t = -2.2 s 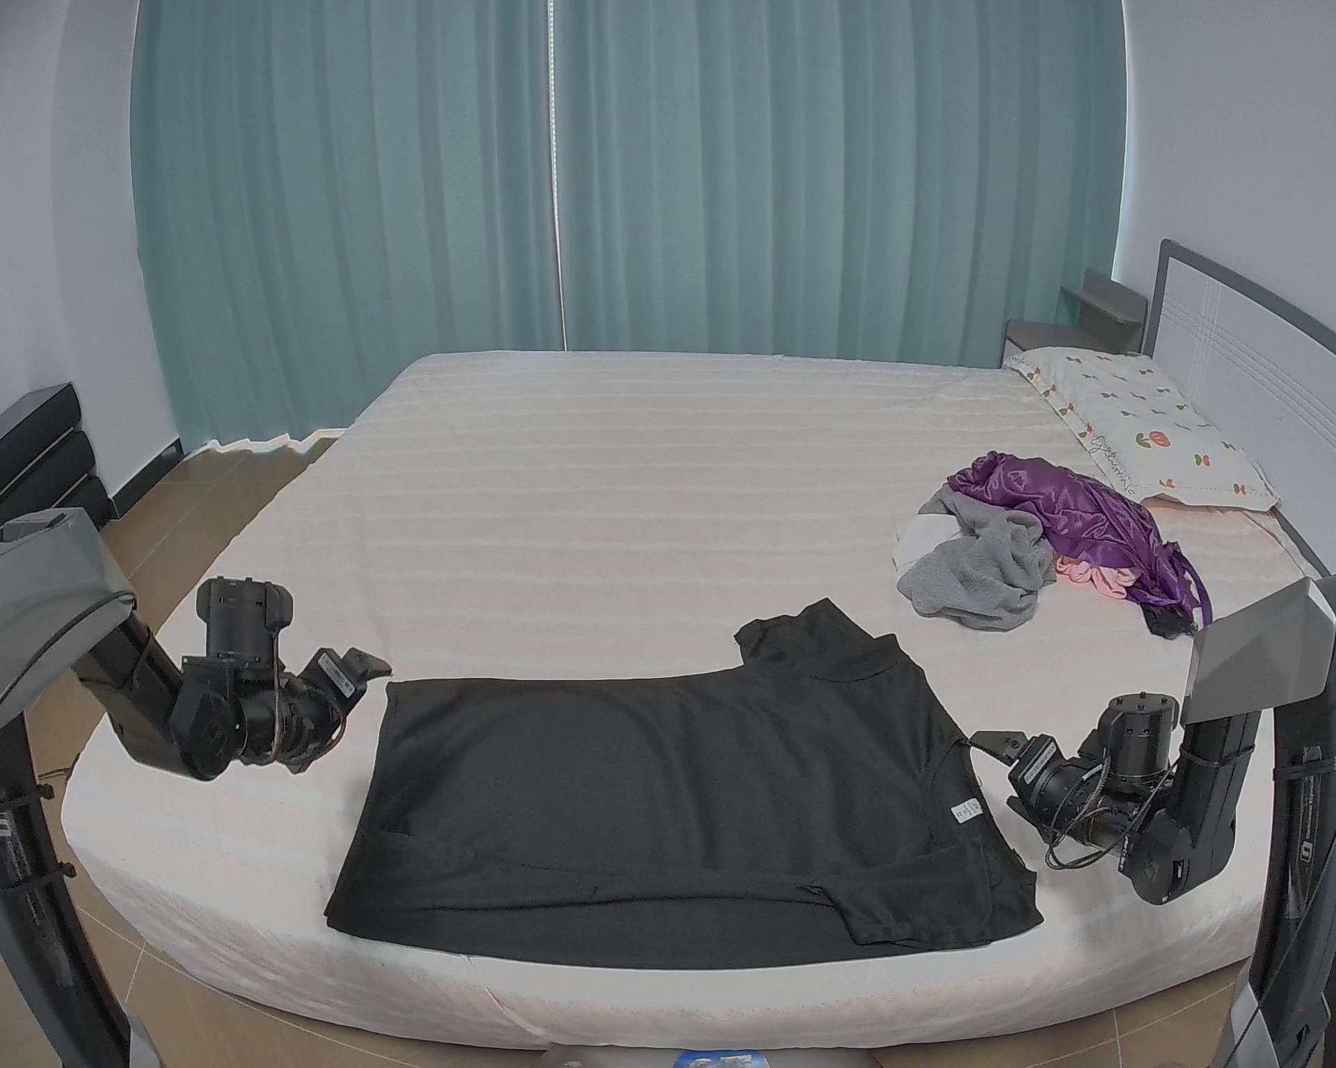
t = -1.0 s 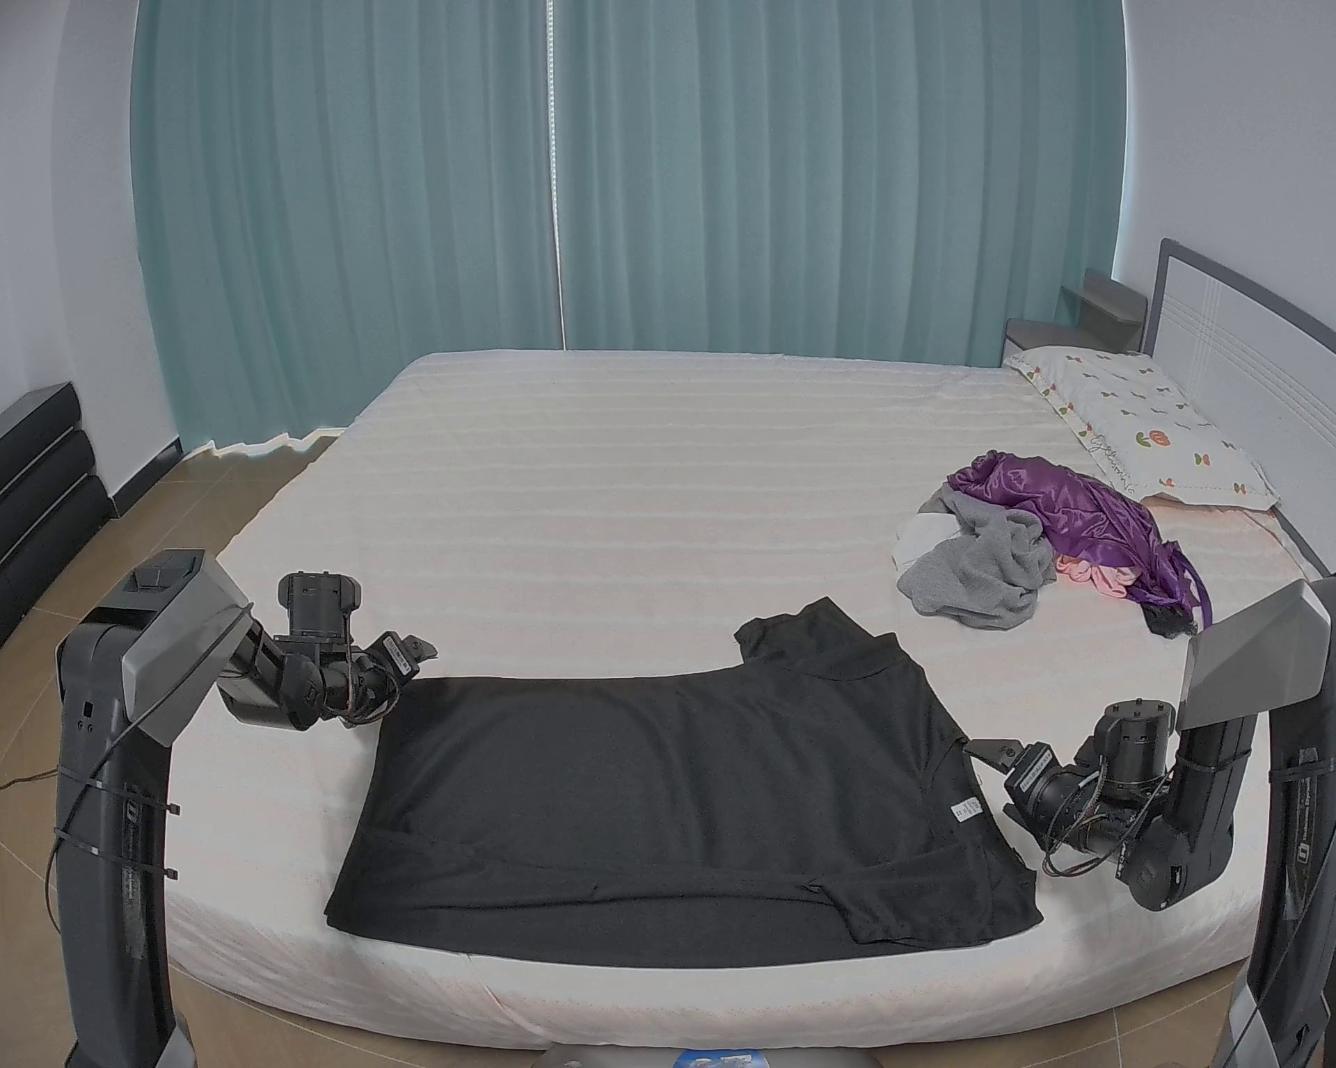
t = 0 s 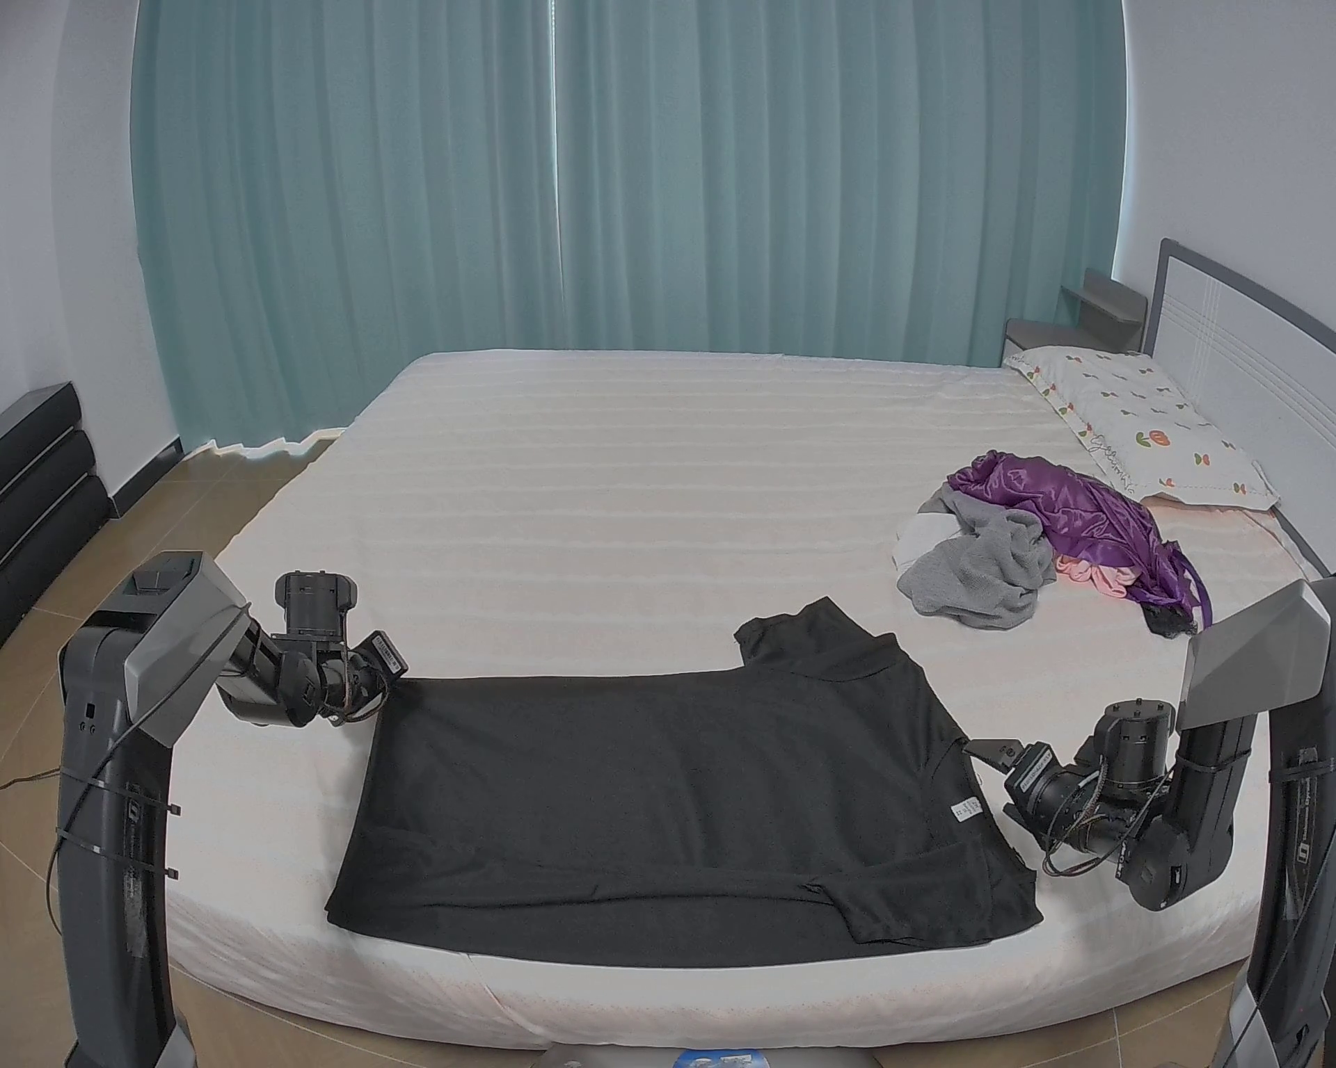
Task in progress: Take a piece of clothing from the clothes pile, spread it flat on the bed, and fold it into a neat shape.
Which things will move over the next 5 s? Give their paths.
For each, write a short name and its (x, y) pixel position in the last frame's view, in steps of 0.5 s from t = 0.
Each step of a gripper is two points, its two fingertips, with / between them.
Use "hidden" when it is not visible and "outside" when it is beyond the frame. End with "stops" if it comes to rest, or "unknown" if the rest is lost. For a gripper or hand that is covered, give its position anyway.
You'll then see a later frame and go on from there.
robot's left gripper: (383, 674)/(386, 672) (384, 675)/(387, 672) (384, 679)/(387, 677) (384, 682)/(387, 679) (384, 682)/(387, 680) (384, 682)/(387, 680) (384, 680)/(388, 677) (378, 668)/(381, 665) (367, 655)/(370, 652) (366, 648)/(369, 645) (361, 669)/(364, 666)
robot's right gripper: (971, 749)/(1008, 807) (960, 736)/(1000, 792) (915, 667)/(965, 720) (869, 636)/(930, 670) (864, 628)/(923, 658) (884, 641)/(911, 655) (909, 646)/(912, 648) (929, 633)/(932, 635) (943, 614)/(945, 617) (953, 619)/(956, 622) (957, 649)/(960, 652)

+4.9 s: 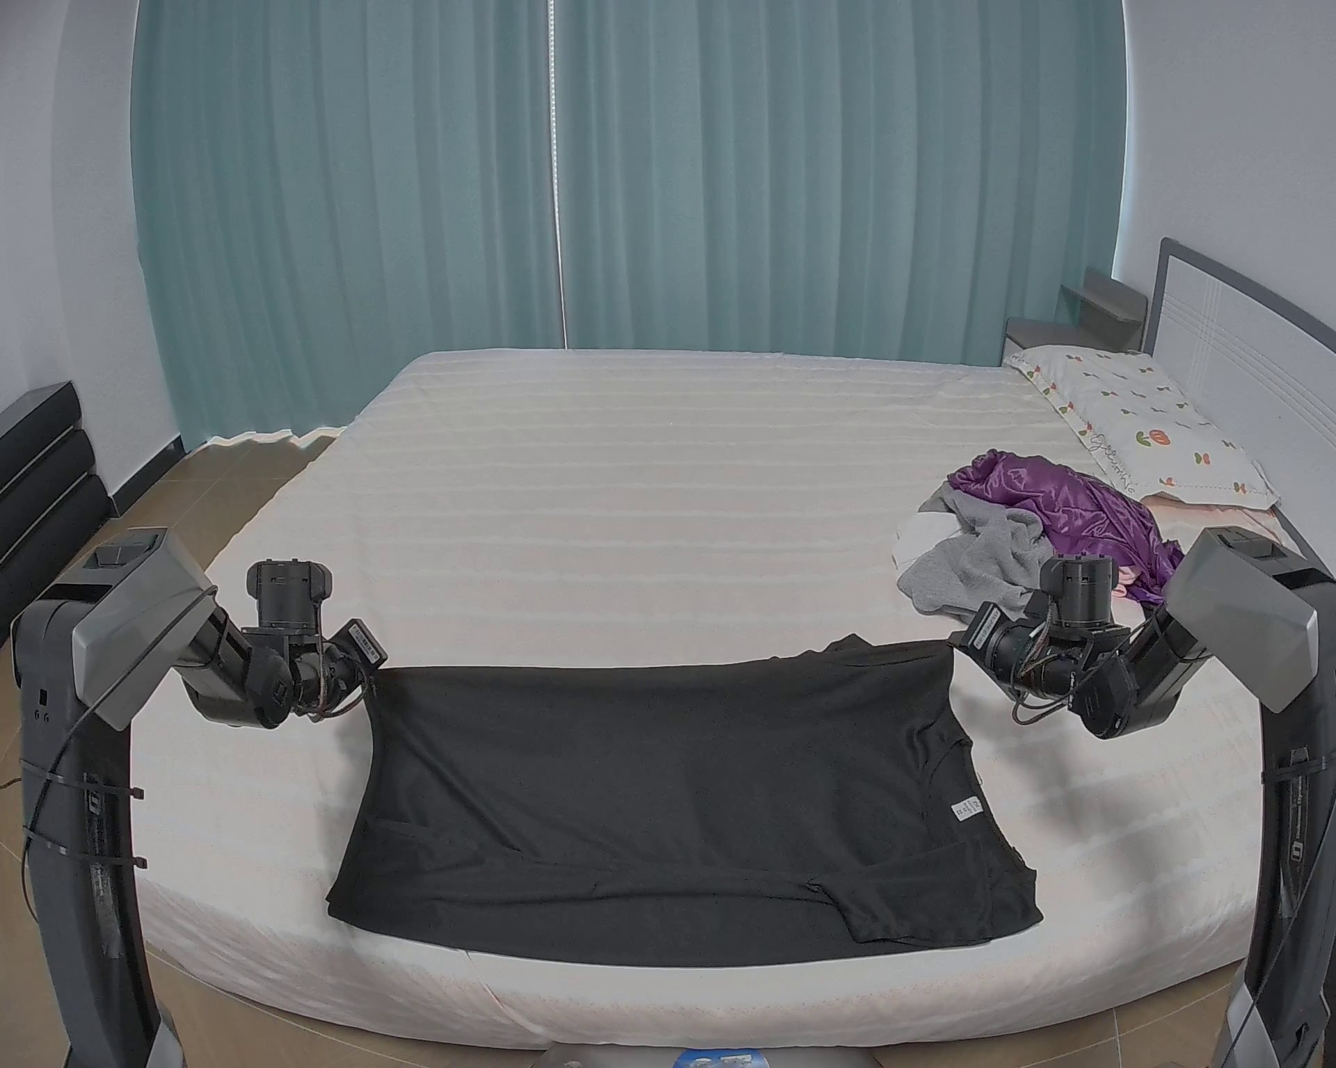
black T-shirt: (683, 805) (684, 821) (686, 837) (687, 845) stops
robot's left gripper: (363, 665)/(366, 662) (351, 687)/(355, 684) (342, 739)/(345, 736) (338, 773)/(342, 770) (344, 808)/(348, 806) (313, 812)/(380, 766) (346, 758)/(410, 714) (364, 740)/(370, 735) (353, 728)/(356, 725) (345, 737)/(362, 722) (361, 758)/(407, 725)
robot's right gripper: (956, 641)/(958, 643) (968, 685)/(970, 687) (980, 729)/(983, 732) (986, 775)/(988, 777) (985, 814)/(988, 816) (962, 759)/(1014, 798) (949, 718)/(992, 769) (953, 723)/(997, 774) (952, 710)/(998, 761) stops

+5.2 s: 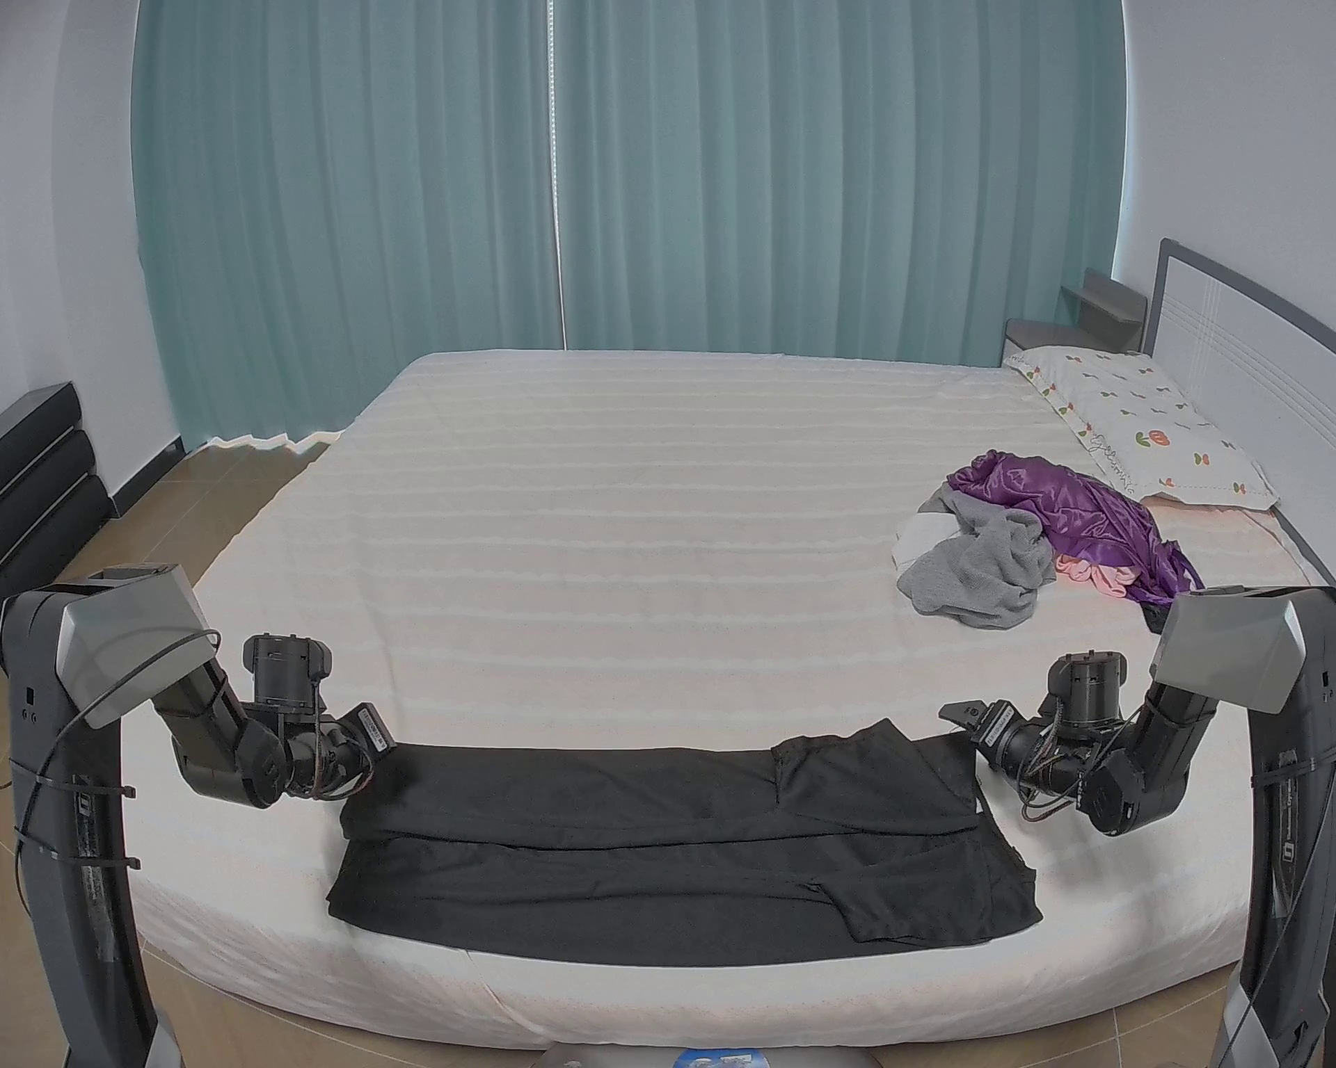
black T-shirt: (687, 849) (683, 845) (683, 845) (683, 845) (683, 847) (683, 847) (683, 830) (684, 812) (685, 795) stops
robot's left gripper: (377, 747)/(383, 743) (358, 729)/(361, 726) (360, 735)/(363, 732) (361, 737)/(364, 735) (333, 763)/(389, 712) (317, 797)/(370, 736) (327, 844)/(385, 785) (329, 862)/(391, 813) (348, 854)/(352, 852) (338, 865)/(342, 863) (299, 854)/(365, 809)
robot's right gripper: (946, 713)/(992, 763) (940, 706)/(987, 755) (956, 733)/(961, 738) (967, 719)/(972, 724) (955, 691)/(996, 749) (982, 721)/(1015, 790) (979, 756)/(1010, 823) (976, 766)/(1008, 832) stops

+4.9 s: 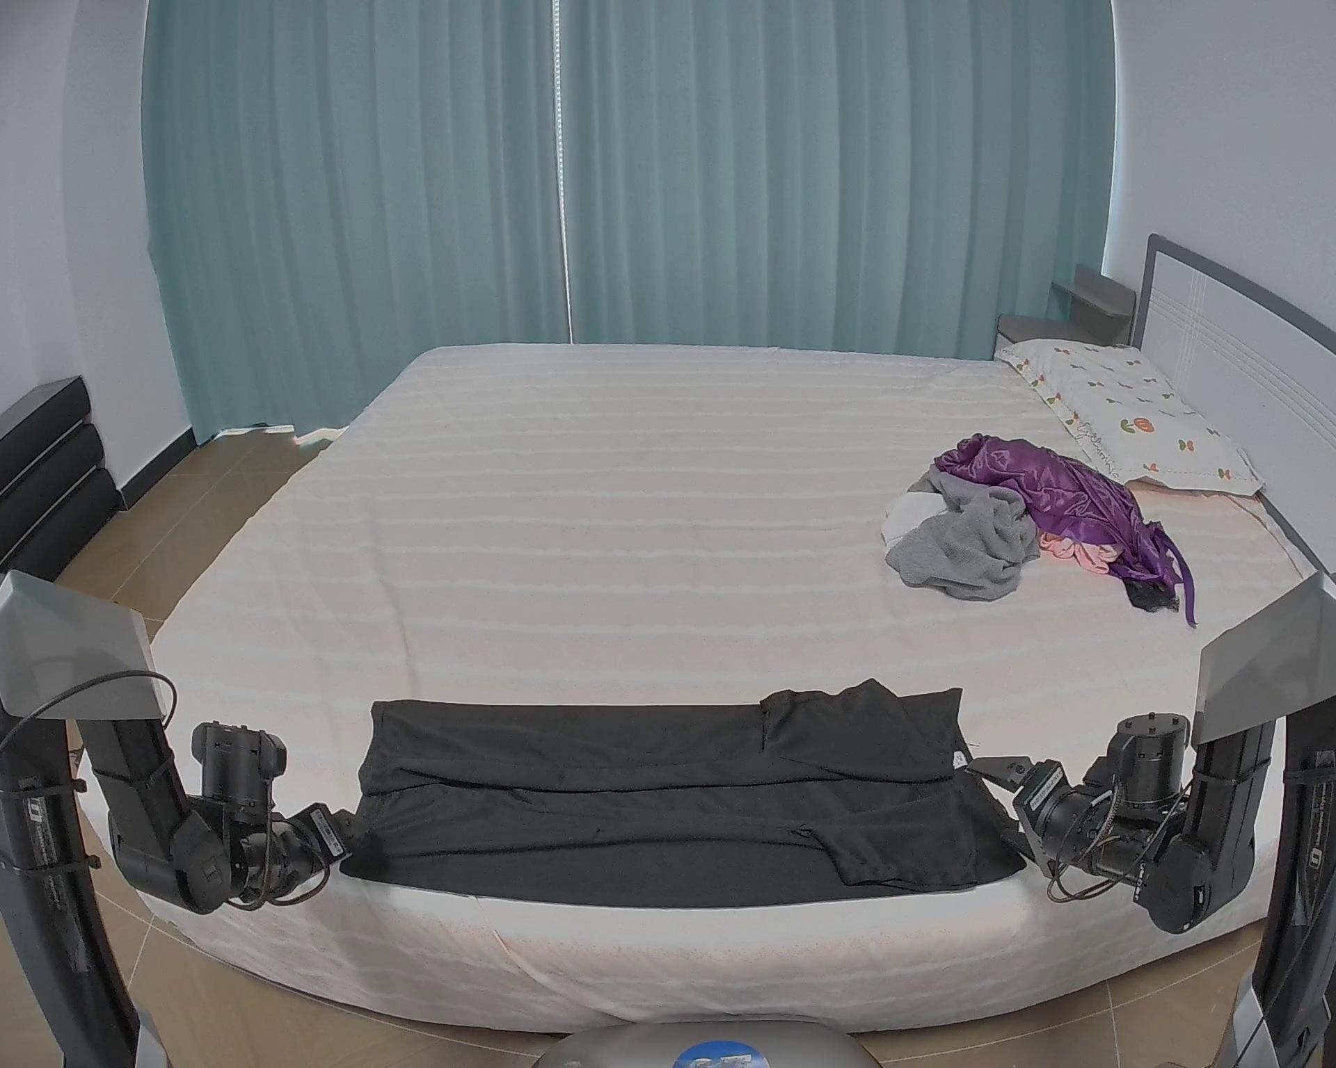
robot's left gripper: (298, 864)/(364, 827) (326, 774)/(381, 717) (349, 776)/(394, 741) (352, 735)/(355, 732) (370, 749)/(419, 705) (351, 758)/(412, 730) (370, 751)/(392, 741) (365, 742)/(368, 740) (345, 700)/(348, 697) stops
robot's right gripper: (974, 768)/(1006, 833) (974, 768)/(1006, 833) (971, 772)/(1004, 837) (970, 772)/(1004, 837) (969, 773)/(1002, 838) (968, 775)/(1002, 839) (966, 777)/(1000, 841) (965, 778)/(1000, 842) (965, 778)/(1000, 842) (959, 766)/(996, 829) (929, 736)/(977, 798)

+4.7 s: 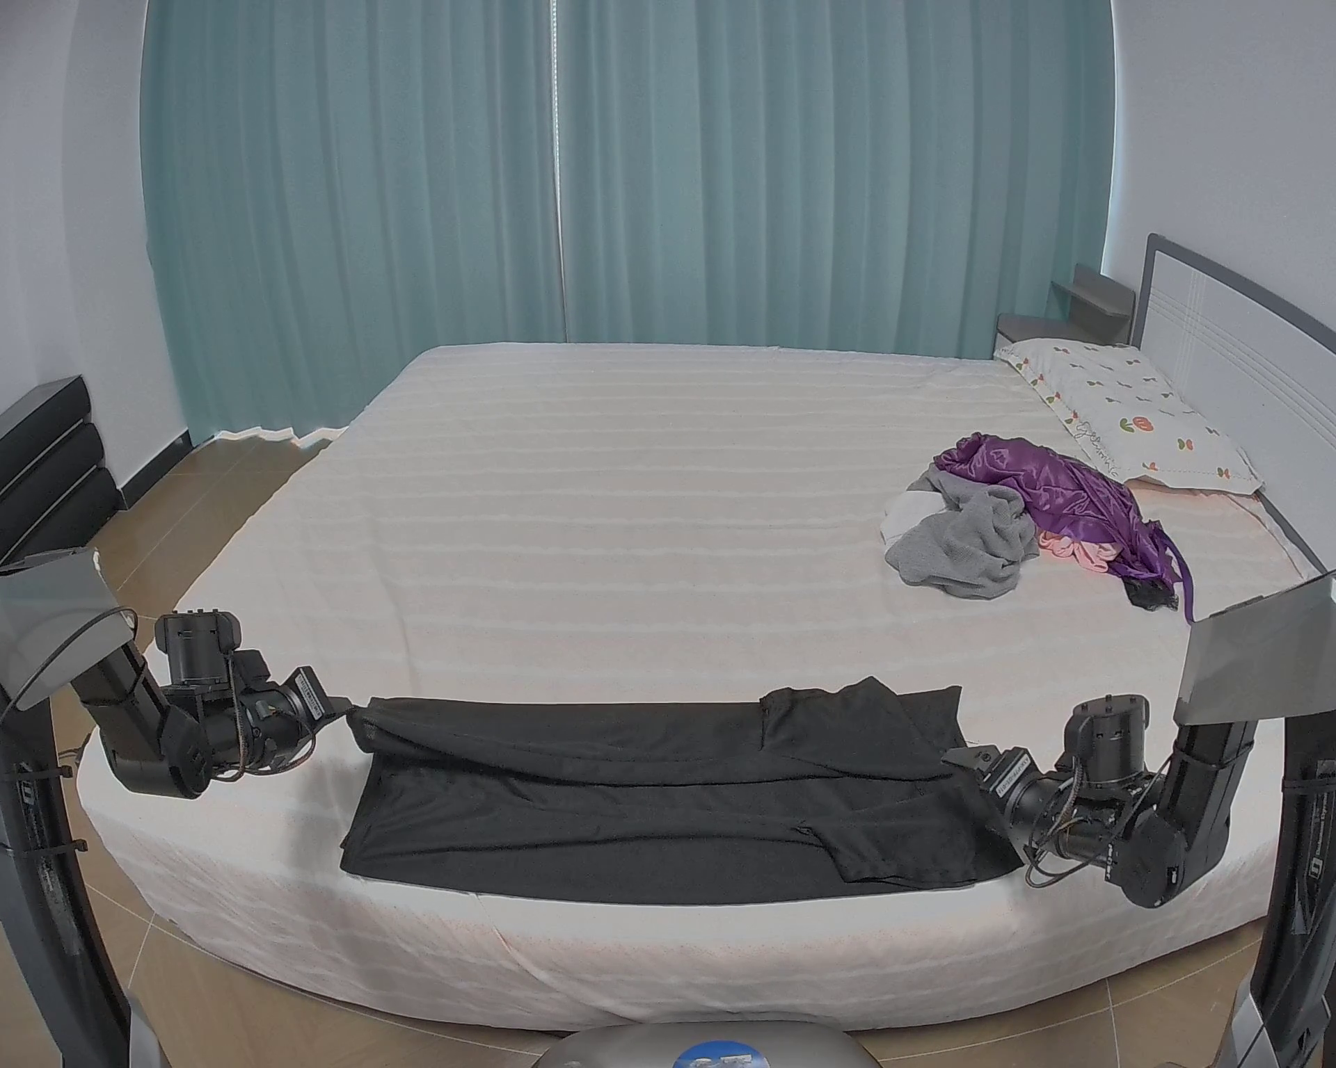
robot's left gripper: (346, 705)/(349, 703) (346, 704)/(348, 702) (346, 704)/(348, 701) (345, 704)/(348, 701) (345, 696)/(348, 693) (338, 605)/(340, 602) (359, 654)/(378, 629) (404, 674)/(458, 631) (406, 711)/(459, 679) (409, 718)/(414, 715) (380, 735)/(429, 703)
robot's right gripper: (950, 759)/(991, 823) (920, 724)/(971, 784) (905, 731)/(960, 783) (936, 745)/(939, 748) (942, 712)/(945, 715) (956, 620)/(958, 623) (951, 648)/(954, 652) (944, 660)/(947, 663) (941, 665)/(944, 668) (943, 675)/(946, 678) (940, 697)/(942, 700)

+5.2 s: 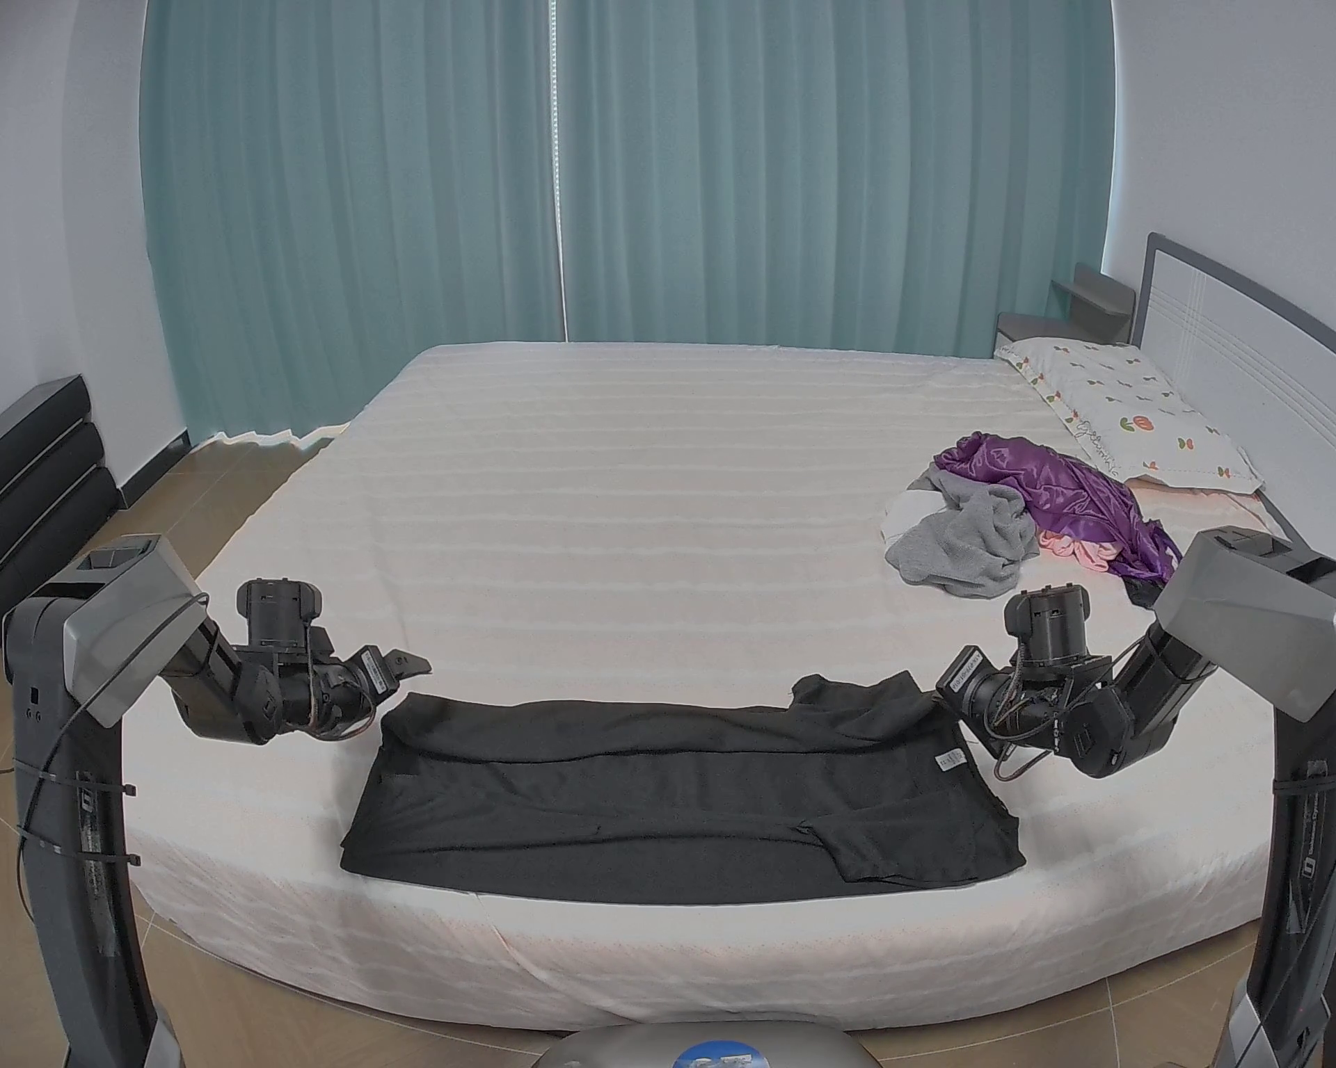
black T-shirt: (685, 795) (685, 795) (685, 795) (679, 779) (675, 757) (675, 756) (676, 772) (681, 795) stops
robot's left gripper: (370, 708)/(428, 666) (398, 681)/(455, 643) (426, 689)/(429, 687) (400, 653)/(403, 651) (377, 600)/(380, 598) (371, 592)/(374, 589) (358, 635)/(361, 632) (351, 716)/(354, 714) (353, 774)/(360, 770) (333, 734)/(392, 696) (372, 713)/(431, 674)
robot's right gripper: (939, 697)/(942, 700) (937, 698)/(940, 701) (937, 699)/(940, 703) (938, 674)/(941, 678) (941, 607)/(944, 610) (937, 594)/(939, 598) (947, 650)/(950, 653) (957, 726)/(960, 729) (953, 759)/(967, 771) (933, 683)/(986, 736) (924, 680)/(972, 731)

